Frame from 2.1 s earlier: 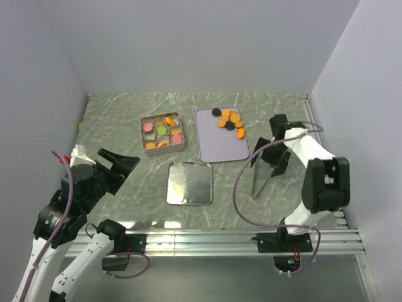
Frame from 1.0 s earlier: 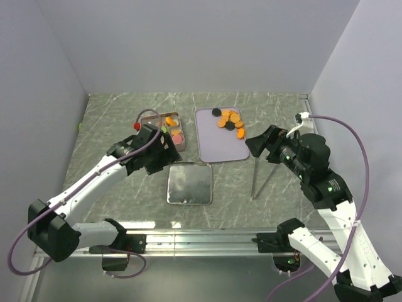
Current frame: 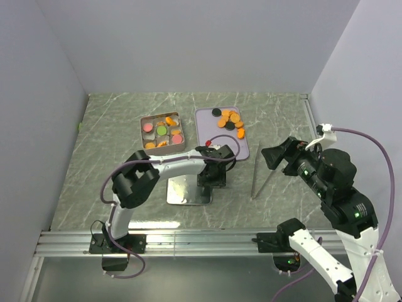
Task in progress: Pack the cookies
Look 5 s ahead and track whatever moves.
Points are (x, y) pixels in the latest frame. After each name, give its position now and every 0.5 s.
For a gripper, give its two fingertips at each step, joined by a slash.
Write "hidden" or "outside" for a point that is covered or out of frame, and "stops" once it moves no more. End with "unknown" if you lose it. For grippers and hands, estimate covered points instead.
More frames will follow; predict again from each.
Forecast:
pink tin lid with rabbit picture: (190, 184) (190, 183) (185, 168) (162, 105) (168, 76) (172, 66) (171, 70) (179, 76) (194, 82) (215, 92) (221, 109)
robot's left gripper: (205, 186)/(219, 186) (211, 186)/(211, 186) (213, 171)/(213, 171) (160, 102)/(160, 102) (160, 74)/(160, 74) (155, 68)/(155, 68) (154, 75)/(154, 75) (152, 83)/(150, 82) (144, 101)/(147, 91) (129, 132)/(139, 122) (132, 137)/(140, 133)
robot's right gripper: (263, 148)/(282, 152) (263, 152)/(282, 155) (262, 135)/(282, 138) (229, 97)/(239, 103) (207, 86)/(203, 97) (199, 81)/(193, 92) (194, 80)/(186, 87) (193, 81)/(192, 82) (207, 83)/(206, 84) (228, 90)/(228, 90) (231, 108)/(231, 109)

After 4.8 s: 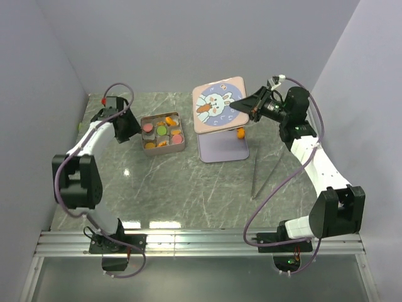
pink tin lid with rabbit picture: (220, 105) (222, 116) (223, 120) (224, 125) (223, 133) (206, 148) (189, 156) (179, 158) (179, 163) (180, 163) (184, 164)
square tin filled with cookies: (162, 134) (162, 134) (165, 134) (169, 138) (180, 164) (184, 171) stops
robot's left gripper: (129, 139)/(140, 133) (135, 137)/(141, 134) (143, 136)/(145, 135) (150, 143)/(150, 143) (159, 168)/(159, 168) (148, 172)/(168, 163) (152, 170)/(167, 159) (152, 176)/(165, 165) (155, 178)/(167, 167) (156, 169)/(166, 162) (161, 166)/(172, 160)
robot's right gripper: (231, 104)/(231, 105) (231, 116)/(231, 116) (232, 119)/(232, 120) (234, 123)/(234, 124) (233, 132)/(234, 133) (216, 146)/(216, 146) (197, 152)/(198, 152) (187, 154)/(187, 155) (185, 158)/(186, 159) (186, 161)/(187, 163) (189, 164)/(198, 170)

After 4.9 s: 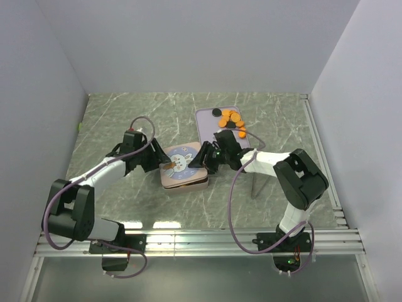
pink tin lid with rabbit picture: (183, 164) (187, 163) (188, 162) (193, 164) (196, 167) (196, 168) (198, 168) stops
square tin filled with cookies: (185, 171) (188, 170) (191, 170) (196, 171) (197, 172) (197, 172) (198, 172) stops
robot's left gripper: (160, 166)/(170, 160) (164, 165)/(174, 160) (167, 164)/(177, 160) (171, 167)/(181, 164) (171, 171)/(182, 169) (172, 174)/(184, 171) (172, 175)/(184, 173) (175, 176)/(186, 174) (176, 176)/(188, 174) (175, 178)/(189, 175) (164, 180)/(183, 176)
robot's right gripper: (189, 165)/(196, 170) (196, 163)/(209, 168) (209, 166)/(223, 170) (209, 156)/(219, 159) (210, 164)/(219, 167) (212, 167)/(220, 170) (220, 164)/(228, 166) (206, 150)/(207, 150) (209, 180)/(209, 180) (210, 178)/(210, 178) (210, 168)/(210, 168)

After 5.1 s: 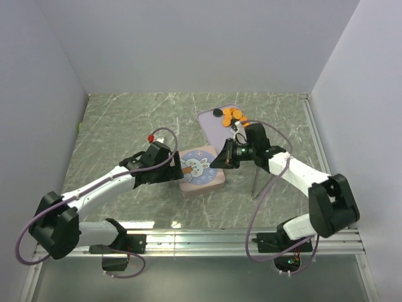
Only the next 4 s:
robot's left gripper: (162, 179)/(182, 175) (140, 151)/(161, 144) (119, 152)/(141, 145) (105, 163)/(125, 155) (109, 151)/(129, 145) stops
robot's right gripper: (210, 165)/(210, 165) (220, 151)/(225, 151) (232, 156)/(246, 154) (241, 157)/(257, 155) (247, 157)/(265, 159) (257, 161)/(277, 162) (270, 159)/(290, 163) (266, 146)/(285, 150) (267, 143)/(286, 147)

